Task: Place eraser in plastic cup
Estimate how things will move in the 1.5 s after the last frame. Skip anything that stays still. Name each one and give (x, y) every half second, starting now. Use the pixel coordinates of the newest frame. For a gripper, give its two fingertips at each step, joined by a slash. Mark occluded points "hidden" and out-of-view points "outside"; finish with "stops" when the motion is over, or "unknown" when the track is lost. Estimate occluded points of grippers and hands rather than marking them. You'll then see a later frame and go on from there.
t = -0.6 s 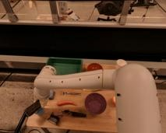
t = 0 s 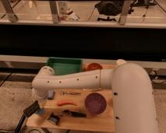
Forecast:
robot's right gripper: (39, 105)/(34, 101) (43, 109)/(31, 97) (44, 109)/(31, 96) (45, 108)/(32, 95)

